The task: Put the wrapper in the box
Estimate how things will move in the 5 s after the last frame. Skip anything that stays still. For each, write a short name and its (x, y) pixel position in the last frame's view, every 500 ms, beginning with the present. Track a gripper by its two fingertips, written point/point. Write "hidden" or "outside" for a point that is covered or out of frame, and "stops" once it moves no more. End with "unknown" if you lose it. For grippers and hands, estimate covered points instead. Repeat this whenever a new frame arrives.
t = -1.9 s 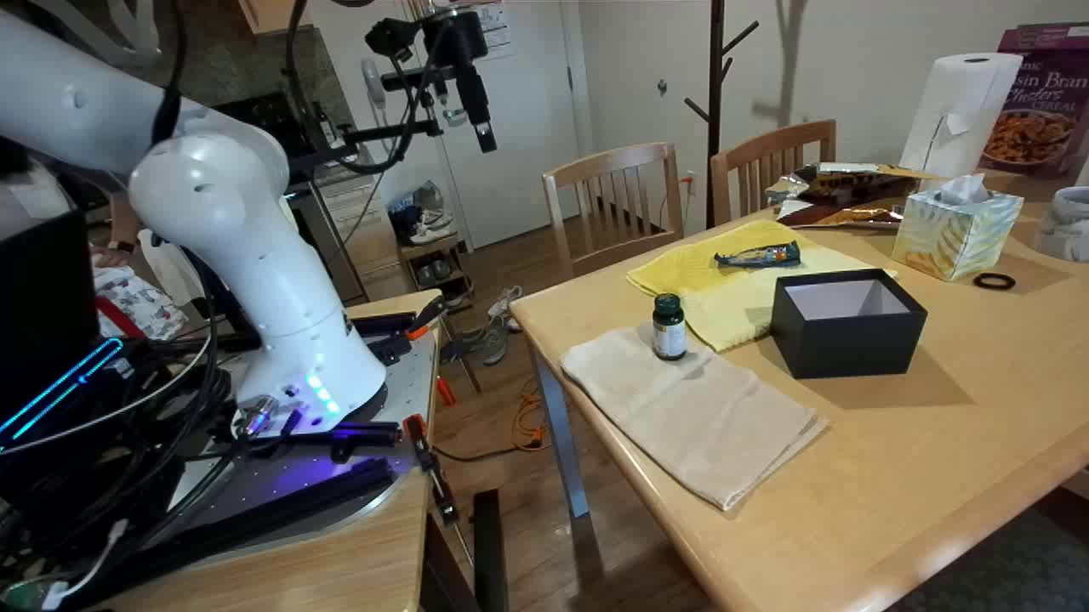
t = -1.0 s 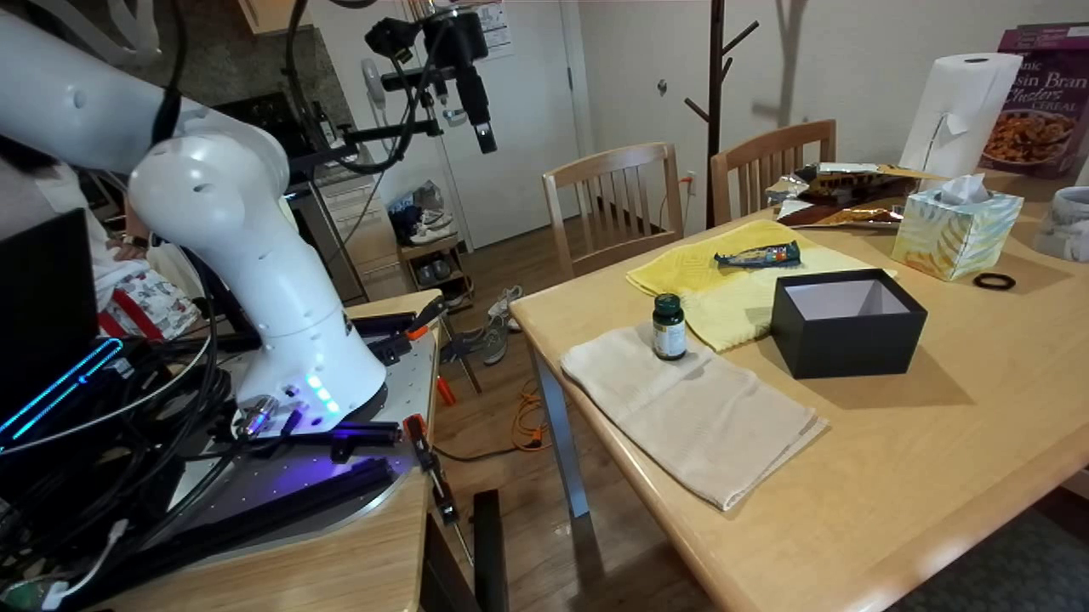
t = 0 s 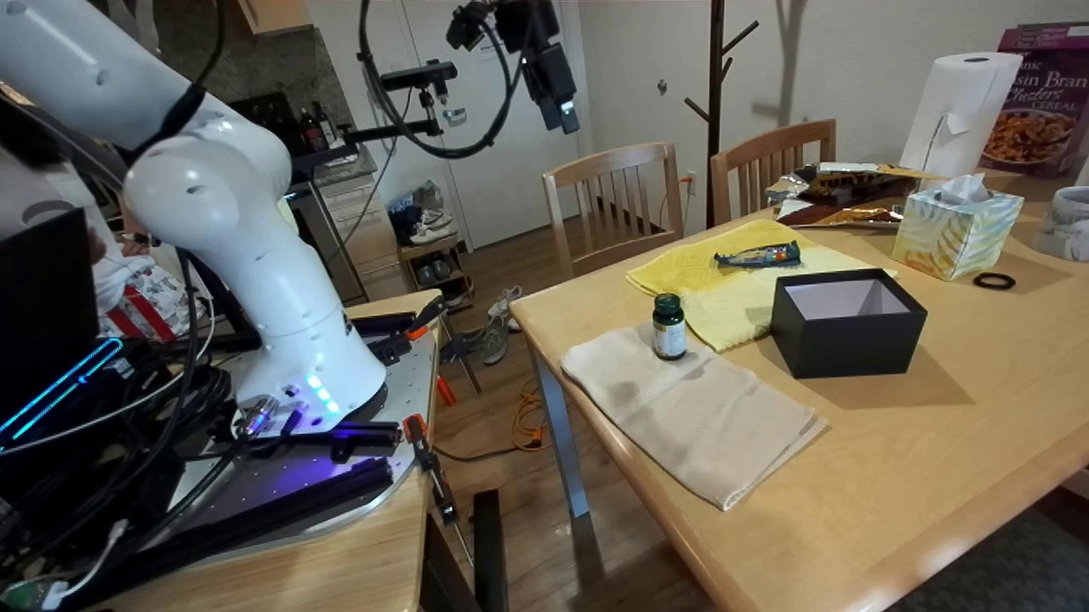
gripper: (572, 132)/(556, 129) (640, 136)/(607, 128) (662, 176)/(628, 163) (674, 178)/(639, 165) (734, 204)/(702, 191) (765, 224)/(740, 208) (763, 236)/(740, 217) (759, 245)/(736, 227) (756, 264)/(734, 246) (752, 266)/(736, 252) (743, 270)/(738, 266)

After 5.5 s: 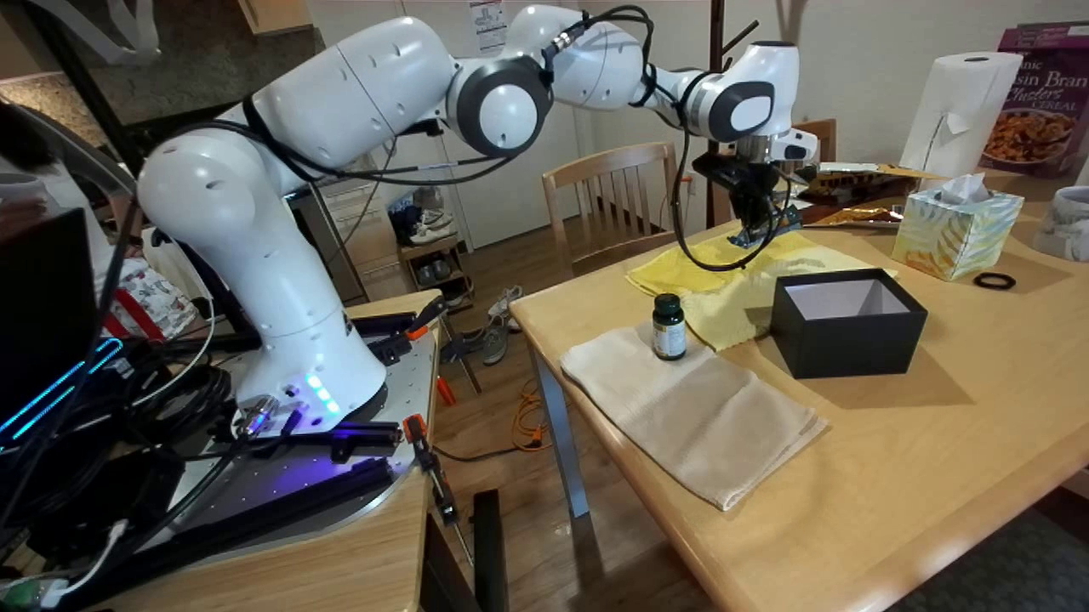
blue snack wrapper: (767, 228) (776, 189) (796, 172) (795, 204) (793, 237) (791, 238) (790, 235) (816, 256) (846, 280) (844, 287) (842, 312)
gripper: (749, 243)/(749, 242) (754, 203)/(754, 203) (775, 188)/(775, 188) (777, 219)/(776, 219) (768, 254)/(767, 254) (750, 262)/(749, 261) (761, 254)/(760, 253) (786, 279)/(786, 279) (815, 303)/(815, 303) (819, 309)/(816, 307) (825, 319)/(802, 304)

